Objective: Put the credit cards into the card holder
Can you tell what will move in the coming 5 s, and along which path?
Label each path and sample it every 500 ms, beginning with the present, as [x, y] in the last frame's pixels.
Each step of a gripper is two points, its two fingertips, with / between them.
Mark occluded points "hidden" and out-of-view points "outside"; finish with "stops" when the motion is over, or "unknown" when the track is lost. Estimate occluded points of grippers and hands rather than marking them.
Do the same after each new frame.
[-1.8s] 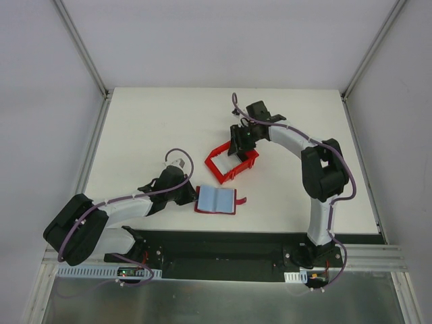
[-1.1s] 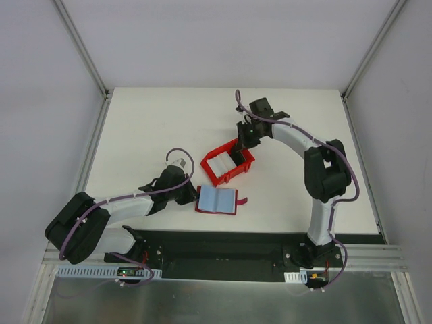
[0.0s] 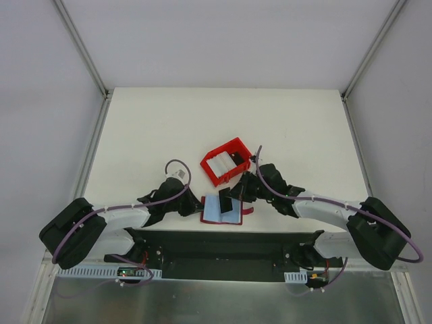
black credit card: [225, 200] [229, 209] [227, 209] [226, 209] [224, 208] [222, 208] [219, 208] [218, 209] [213, 208] stops
robot's right gripper: [227, 194]/[227, 194] [231, 203]/[231, 203] [226, 202]/[226, 202] [230, 202]/[230, 202] [226, 204]/[226, 204] [224, 203]/[224, 203] [219, 204]/[219, 204] [222, 203]/[228, 205] [213, 205]/[218, 206] [214, 205]/[219, 206] [223, 208]/[224, 208]

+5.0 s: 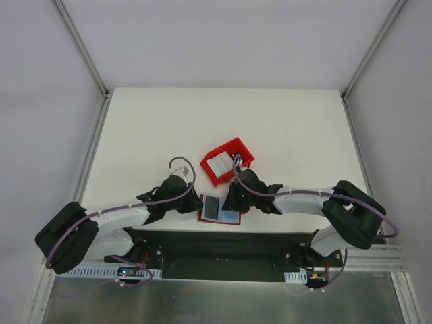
robot's right gripper: [223, 208]/[224, 208] [223, 208]/[225, 208] [223, 208]/[224, 208] [223, 208]/[224, 208] [223, 208]/[224, 208] [222, 208]/[223, 208] [222, 207]/[223, 207] [223, 199]/[227, 199] [225, 165]/[235, 165] [221, 156]/[236, 155] [218, 162]/[234, 160]

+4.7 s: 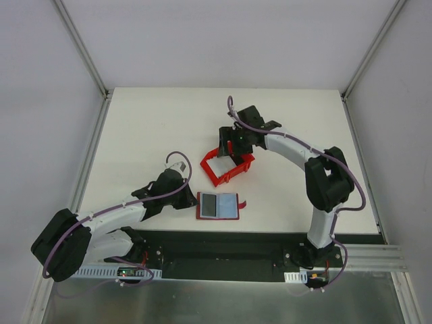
red plastic bin of cards: [227, 162] [226, 163] [225, 163] [222, 165] [221, 165] stops
black credit card: hidden hidden hidden [228, 159] [231, 150] [236, 158] [241, 198] [240, 198] [238, 201] [233, 199] [229, 199]
robot's right gripper: [219, 156]/[234, 154] [217, 164]/[232, 162] [222, 162]/[230, 162] [225, 161]/[227, 161] [229, 156]/[229, 156] [242, 143]/[242, 143] [244, 198]/[244, 198] [242, 197]/[242, 197] [241, 200]/[241, 200] [238, 200]/[238, 200] [228, 198]/[228, 198]

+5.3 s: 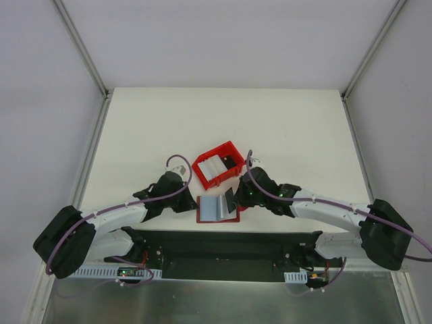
black credit card: [231, 200] [230, 192] [223, 203] [219, 206] [214, 207] [212, 207] [213, 208] [210, 208] stops
robot's right gripper: [233, 199]/[233, 199] [233, 191]/[233, 191] [226, 207]/[226, 207] [223, 206]/[223, 206] [219, 207]/[219, 207] [218, 209]/[222, 209] [213, 209]/[219, 209] [212, 210]/[216, 210] [210, 211]/[213, 211] [214, 185]/[225, 183] [213, 161]/[229, 158]

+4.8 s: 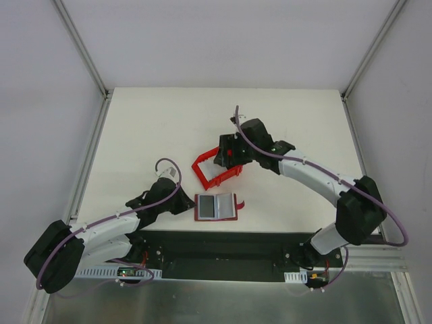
robot's right gripper: [215, 161]/[231, 159] [211, 165]/[227, 162] [209, 168]/[225, 165] [212, 164]/[223, 163] [215, 163]/[223, 162] [217, 162]/[222, 161] [220, 161]/[221, 161] [223, 160]/[223, 160] [220, 163]/[220, 163] [212, 162]/[222, 160] [205, 165]/[218, 162]

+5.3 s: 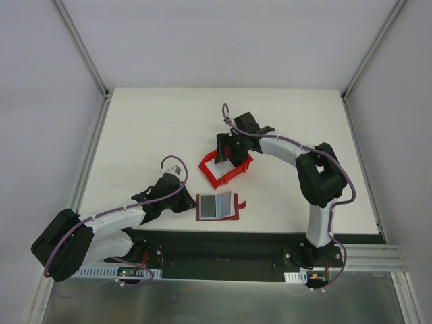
robot's right gripper: [217, 162]/[230, 160] [223, 161]/[236, 161] [226, 159]/[233, 159] [231, 157]/[232, 157] [236, 154]/[240, 153] [223, 155]/[236, 153] [219, 161]/[233, 160] [220, 161]/[230, 161] [223, 159]/[229, 158] [226, 157]/[229, 157] [231, 156]/[231, 156]

